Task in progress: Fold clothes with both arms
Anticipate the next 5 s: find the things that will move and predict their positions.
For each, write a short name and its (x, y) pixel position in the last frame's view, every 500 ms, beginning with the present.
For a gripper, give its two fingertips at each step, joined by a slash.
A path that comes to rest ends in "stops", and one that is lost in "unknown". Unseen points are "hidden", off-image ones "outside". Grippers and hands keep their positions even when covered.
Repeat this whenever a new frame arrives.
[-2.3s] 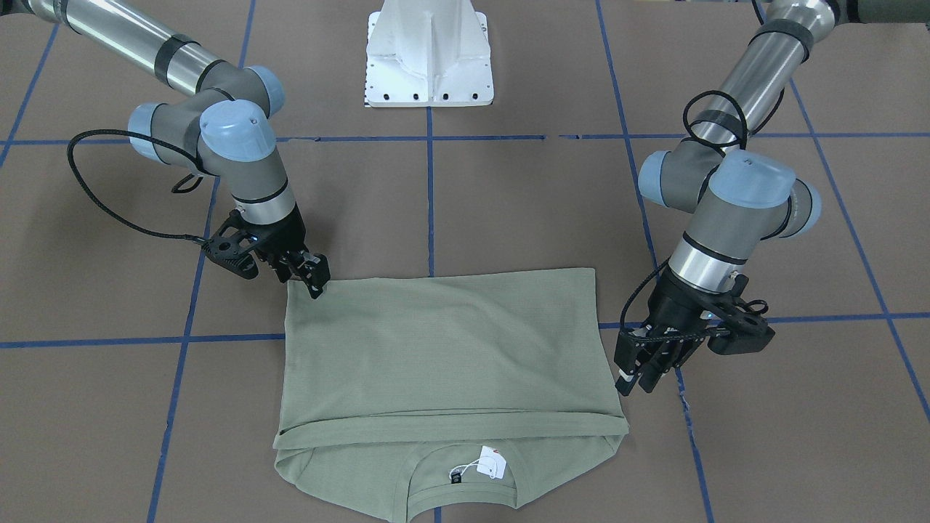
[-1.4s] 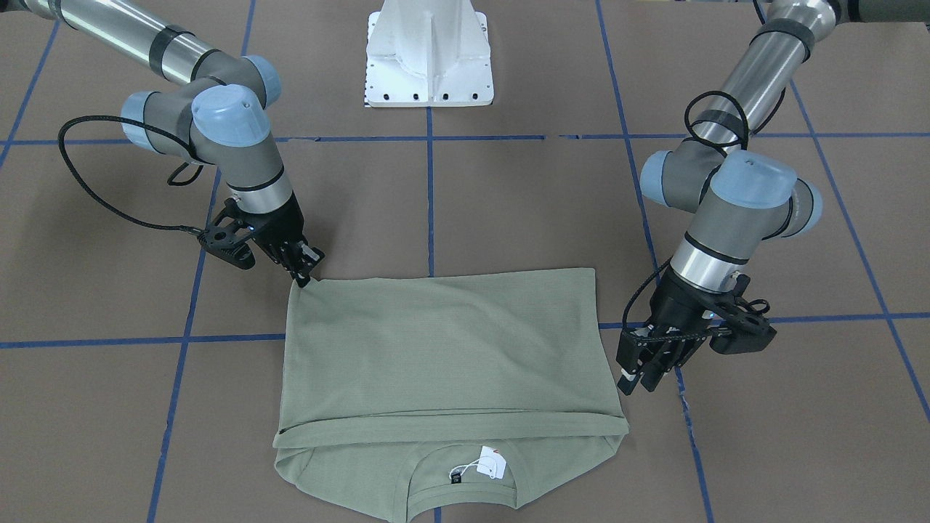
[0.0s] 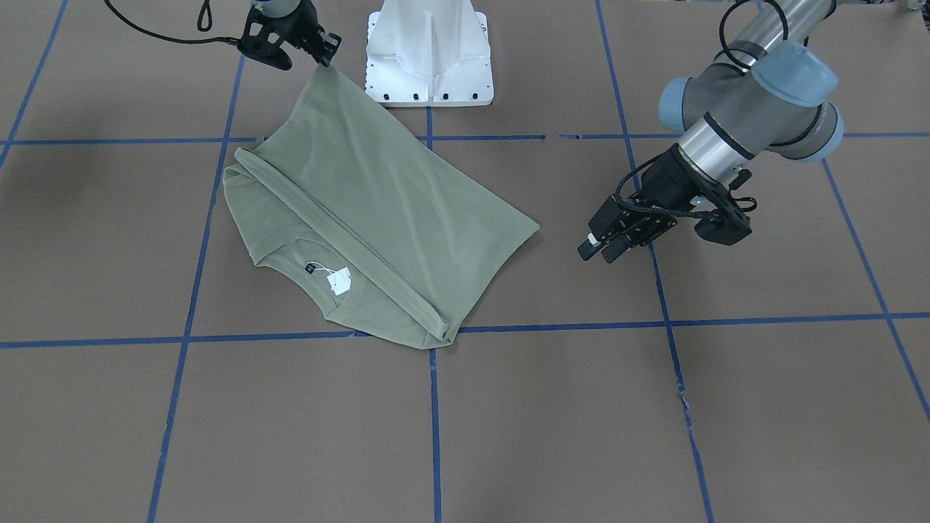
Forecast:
green T-shirt: (372, 221) (372, 222) (372, 222) (372, 222) (372, 222) (388, 240) (406, 261) (424, 282) (435, 301) (445, 317) (445, 317)
robot's left gripper: (603, 260)/(581, 257) (579, 236)/(556, 235) (543, 220)/(520, 222) (527, 219)/(503, 223) (531, 220)/(510, 225) (529, 226)/(523, 228) (548, 257)/(548, 257) (551, 370)/(550, 370) (545, 433)/(542, 434) (575, 327)/(550, 327) (593, 282)/(569, 280)
robot's right gripper: (327, 62)/(323, 61) (335, 66)/(303, 54) (323, 107)/(287, 91) (321, 139)/(284, 123) (320, 144)/(283, 127) (320, 145)/(283, 128) (320, 147)/(283, 130) (323, 162)/(287, 146) (320, 172)/(284, 157) (345, 180)/(300, 169) (387, 180)/(337, 179)

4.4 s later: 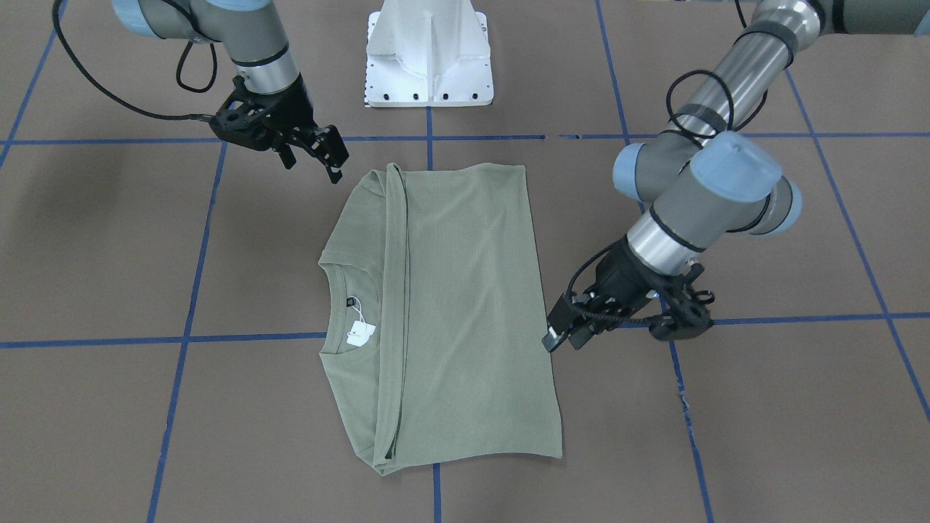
robot's left gripper: (571, 345)/(546, 347) (592, 284)/(568, 281) (598, 281)/(574, 278) (599, 280)/(575, 278) (601, 280)/(577, 278) (604, 280)/(580, 278) (605, 278)/(581, 276) (605, 274)/(581, 272) (603, 267)/(578, 264) stops
robot's right gripper: (338, 181)/(295, 168) (383, 180)/(333, 177) (405, 189)/(357, 193) (416, 195)/(369, 198) (411, 191)/(364, 194) (407, 188)/(361, 190) (405, 186)/(359, 187) (397, 184)/(351, 186) (329, 159)/(280, 164) (345, 161)/(295, 167) (404, 207)/(356, 217)

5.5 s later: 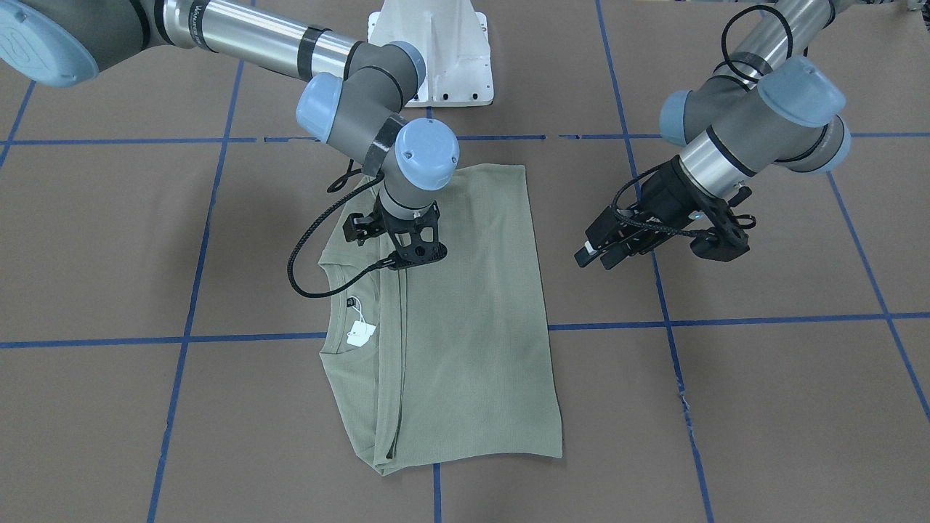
robot's left gripper: (602, 266)/(577, 263) (602, 266)/(578, 263) (601, 262)/(577, 259) (606, 255)/(582, 251) (607, 252)/(583, 248) (607, 251)/(583, 247) (608, 250)/(584, 246) (606, 245)/(582, 240) stops
robot's right gripper: (408, 232)/(361, 241) (380, 245)/(331, 253) (315, 234)/(263, 245) (372, 270)/(319, 282) (392, 299)/(340, 309) (391, 304)/(339, 313) (375, 313)/(323, 322) (326, 316)/(269, 325) (354, 278)/(298, 276) (376, 226)/(330, 209) (387, 200)/(354, 177)

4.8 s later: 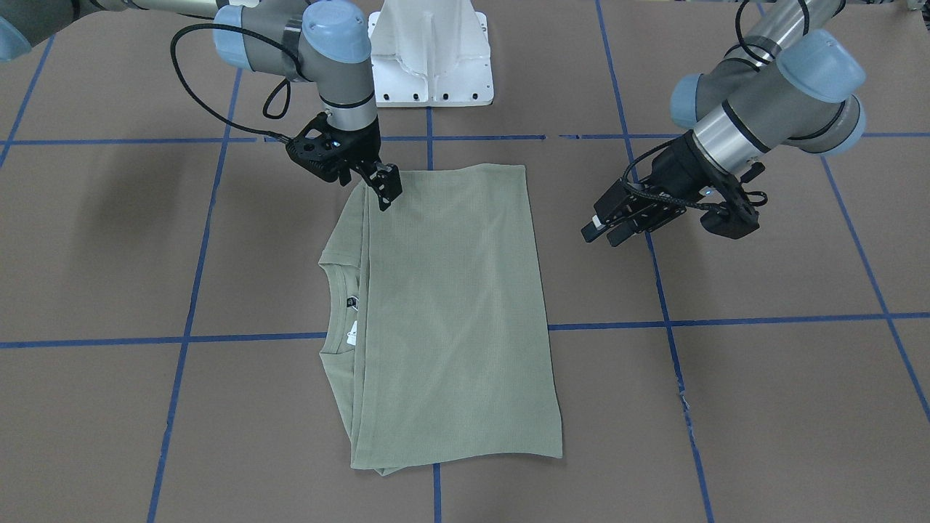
robot's left gripper: (608, 243)/(584, 238) (609, 243)/(585, 238) (609, 243)/(585, 238) (608, 241)/(584, 236) (608, 242)/(585, 238) (573, 217)/(555, 220) (526, 177)/(510, 184) (519, 165)/(503, 173) (513, 160)/(498, 167) (506, 157)/(495, 162) (498, 156)/(497, 156)
robot's right gripper: (384, 207)/(348, 185) (389, 194)/(358, 172) (381, 196)/(355, 177) (368, 191)/(364, 187) (367, 188)/(366, 187) (358, 178)/(357, 177) (350, 176)/(349, 175) stops

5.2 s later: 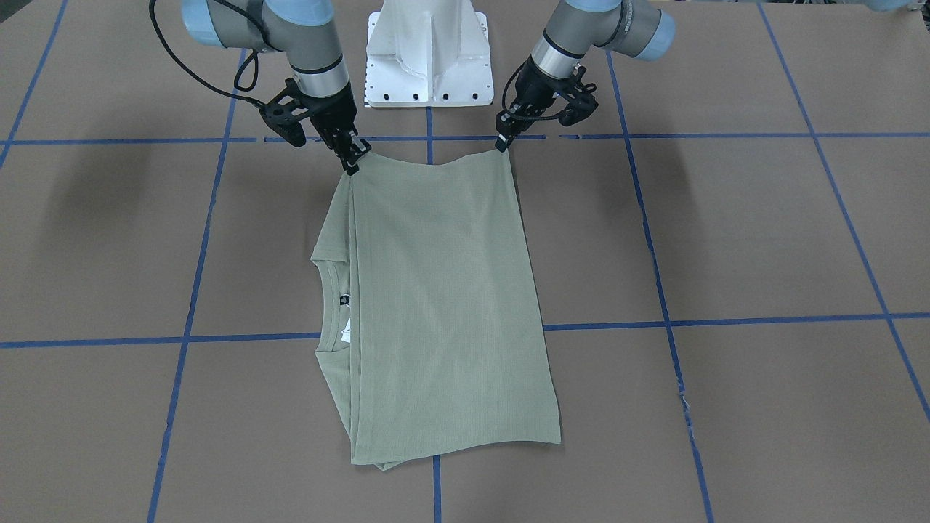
green T-shirt: (439, 309) (434, 268) (432, 258) (432, 267) (433, 280) (436, 299) stops
robot's left gripper: (499, 150)/(499, 150) (498, 109)/(498, 110) (486, 73)/(486, 74) (493, 102)/(492, 102) (511, 187)/(510, 187) (530, 248)/(529, 248) (541, 288)/(540, 288) (574, 353)/(564, 356) (614, 368)/(592, 372) (722, 354)/(696, 349) (884, 340)/(852, 329)
robot's right gripper: (353, 172)/(351, 171) (355, 137)/(354, 136) (355, 111)/(353, 111) (340, 156)/(339, 155) (341, 232)/(340, 230) (354, 303)/(353, 302) (360, 334)/(359, 332) (348, 388)/(330, 375) (276, 435)/(227, 410) (113, 424)/(54, 412) outside

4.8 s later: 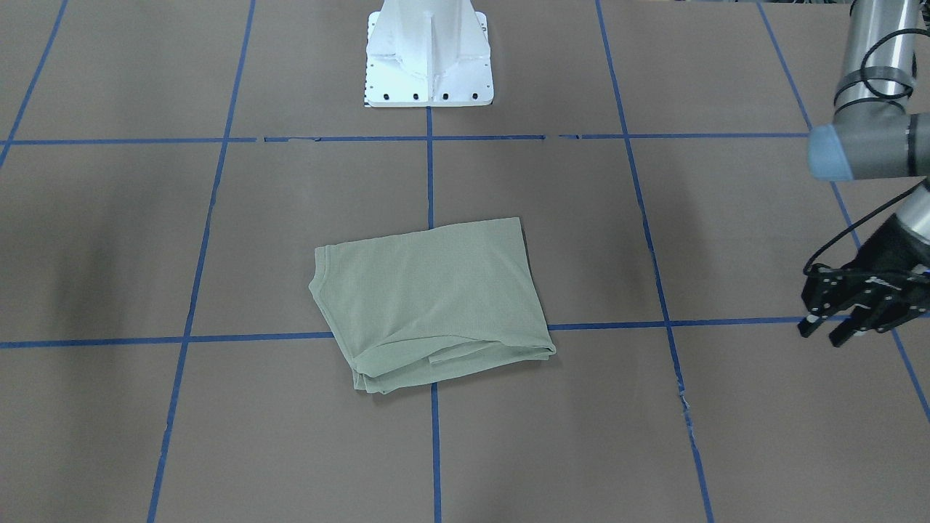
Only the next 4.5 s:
robot's left gripper: (829, 344)/(799, 335) outside outside outside outside outside outside outside outside outside

